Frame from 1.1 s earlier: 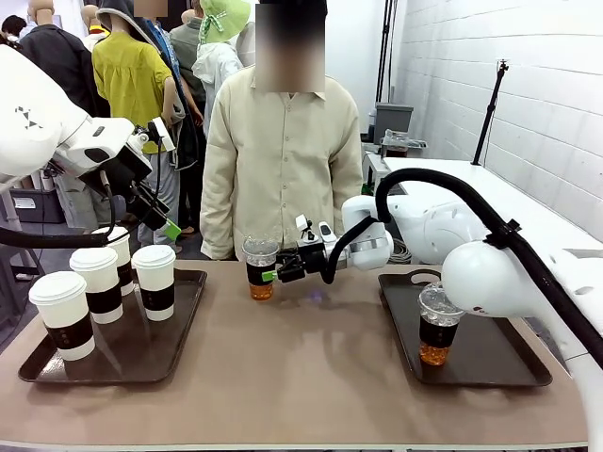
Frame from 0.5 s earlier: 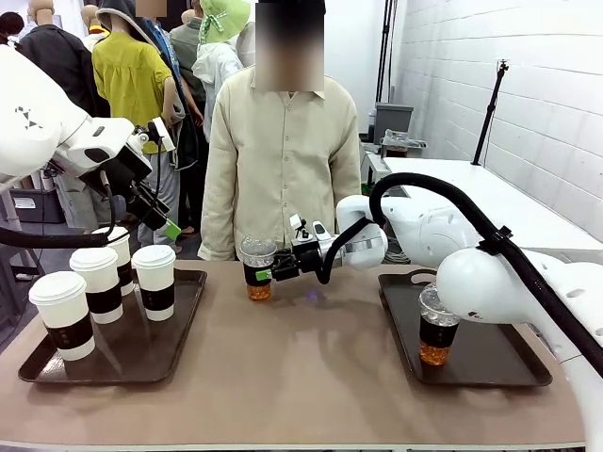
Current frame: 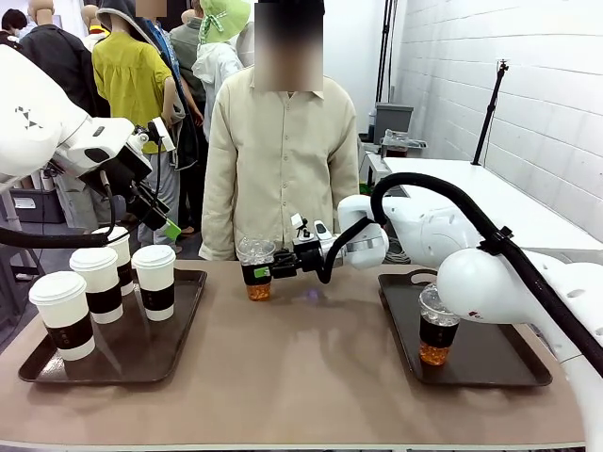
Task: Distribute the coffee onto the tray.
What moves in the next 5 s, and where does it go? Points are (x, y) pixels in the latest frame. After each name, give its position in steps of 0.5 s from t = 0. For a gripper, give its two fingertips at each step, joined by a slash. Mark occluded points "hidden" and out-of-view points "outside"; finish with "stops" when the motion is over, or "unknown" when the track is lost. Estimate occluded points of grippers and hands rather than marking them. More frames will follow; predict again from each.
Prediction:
clear iced coffee cup: (256, 267) (276, 251) (321, 247) (363, 249) (394, 258) (406, 265) (408, 270) (411, 275) (413, 280) stops
robot's right gripper: (254, 266)/(255, 273) (271, 251)/(272, 258) (312, 239)/(313, 245) (361, 251)/(363, 258) (389, 257)/(390, 266) (403, 267)/(404, 276) (406, 276)/(408, 284) (406, 278)/(407, 287) (408, 279)/(409, 288) (412, 279)/(415, 292) (422, 281)/(424, 293)

